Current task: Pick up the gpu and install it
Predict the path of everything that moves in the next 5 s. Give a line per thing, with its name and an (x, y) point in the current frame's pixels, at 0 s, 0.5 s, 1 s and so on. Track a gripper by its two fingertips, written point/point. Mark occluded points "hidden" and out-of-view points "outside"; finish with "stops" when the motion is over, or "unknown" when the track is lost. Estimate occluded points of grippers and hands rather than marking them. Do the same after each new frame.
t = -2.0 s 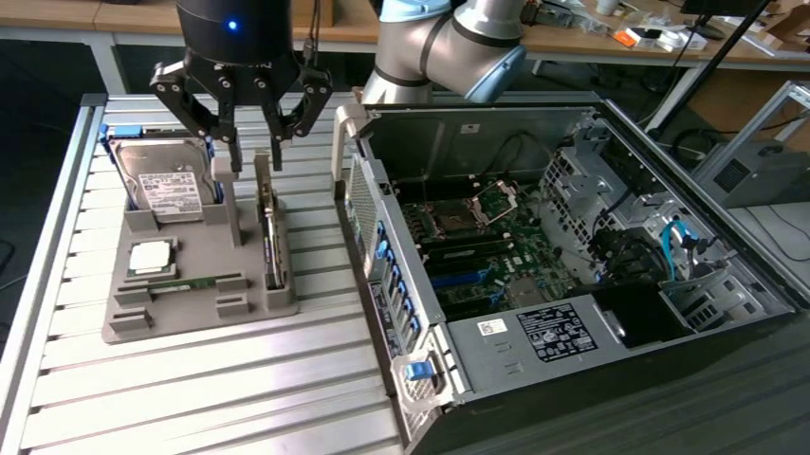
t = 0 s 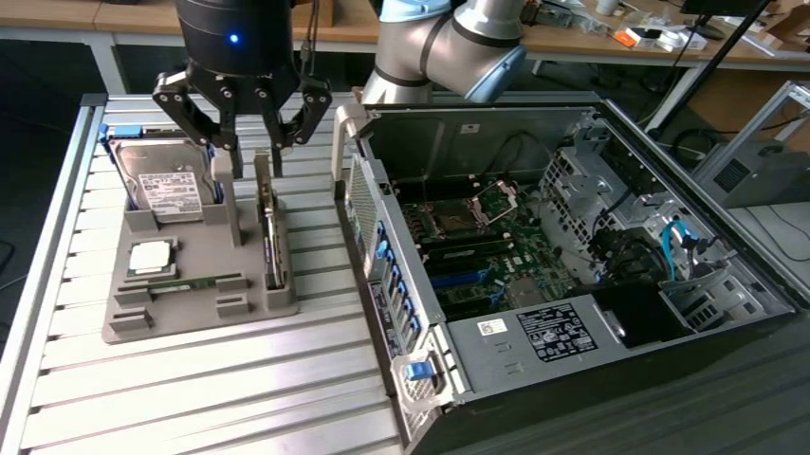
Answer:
gripper: (276, 170)/(241, 170) (276, 171)/(241, 172) (276, 172)/(242, 174) (279, 173)/(244, 174) (283, 174)/(249, 175) (289, 174)/(255, 176) (295, 175)/(262, 176) (300, 176)/(266, 177) stops

